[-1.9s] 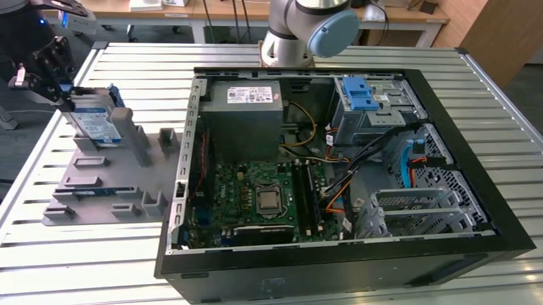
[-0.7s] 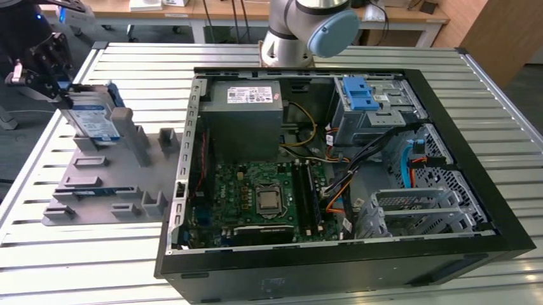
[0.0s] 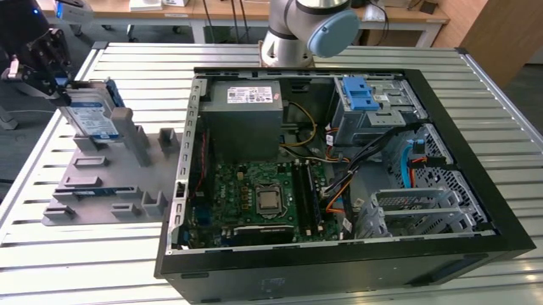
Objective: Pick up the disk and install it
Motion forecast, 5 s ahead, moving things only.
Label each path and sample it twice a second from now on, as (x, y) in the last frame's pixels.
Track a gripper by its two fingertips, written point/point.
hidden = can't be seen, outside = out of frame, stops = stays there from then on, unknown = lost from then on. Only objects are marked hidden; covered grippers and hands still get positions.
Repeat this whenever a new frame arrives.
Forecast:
hard disk in blue caddy: (95, 114) (94, 112) (93, 110) (91, 109) (90, 107) (90, 105) (89, 103) (87, 101) stops
gripper: (70, 94)/(64, 105) (69, 92)/(63, 102) (67, 90)/(61, 100) (66, 88)/(60, 98) (65, 86)/(59, 96) (64, 84)/(57, 95) (62, 82)/(56, 93) (61, 80)/(54, 90) stops

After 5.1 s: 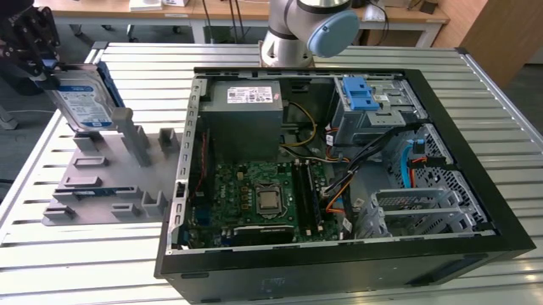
hard disk in blue caddy: (86, 98) (85, 97) (84, 96) (84, 95) (83, 93) (81, 91) (80, 90) stops
gripper: (59, 78)/(53, 88) (59, 77)/(52, 87) (58, 76)/(51, 86) (57, 74)/(50, 84) (55, 72)/(48, 82) (54, 69)/(47, 80) (53, 68)/(45, 78) (52, 66)/(44, 76) stops

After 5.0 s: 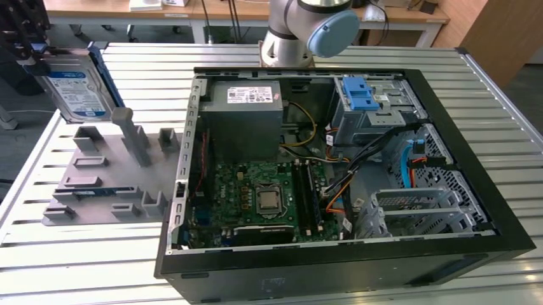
hard disk in blue caddy: (79, 86) (78, 85) (78, 84) (77, 83) (76, 81) (76, 80) (74, 78) (73, 76) (72, 74) (71, 71) (70, 68)
gripper: (50, 64)/(43, 74) (50, 63)/(42, 74) (49, 62)/(42, 73) (49, 61)/(41, 72) (47, 60)/(40, 70) (46, 58)/(38, 68) (45, 56)/(37, 66) (43, 54)/(35, 64) (42, 51)/(34, 62) (40, 48)/(31, 58) (38, 46)/(30, 56)

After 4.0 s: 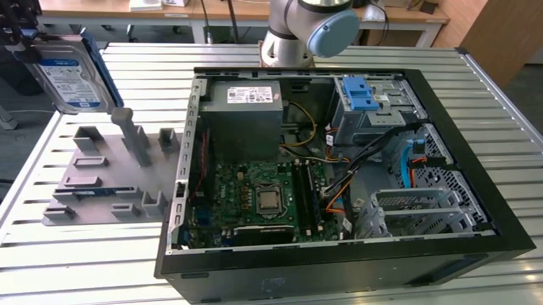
hard disk in blue caddy: (72, 74) (71, 71) (70, 68) (68, 65) (67, 63) (66, 60) (65, 58) (63, 55) (62, 53) (61, 50) (60, 48)
gripper: (42, 51)/(34, 62) (40, 48)/(31, 58) (38, 46)/(30, 56) (36, 43)/(28, 53) (34, 39)/(25, 49) (31, 36)/(22, 46) (29, 32)/(20, 43) (27, 29)/(18, 39) (25, 26)/(15, 36) (23, 24)/(14, 34) (22, 21)/(12, 31)

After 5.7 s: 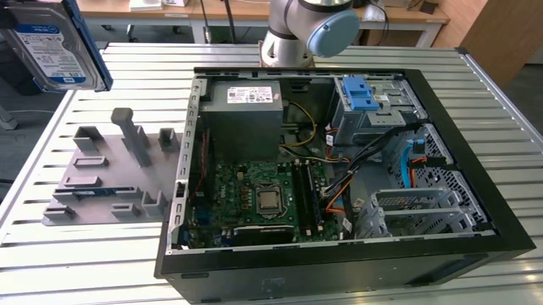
hard disk in blue caddy: (58, 45) (56, 42) (55, 39) (54, 37) (53, 35) (52, 32) (51, 30) (50, 27) (48, 24) (46, 20) (44, 17)
gripper: (19, 17)/(9, 27) (17, 14)/(6, 24) (15, 11)/(4, 21) (13, 9)/(3, 18) (12, 6)/(1, 16) (10, 3)/outside (8, 1)/outside outside outside outside outside

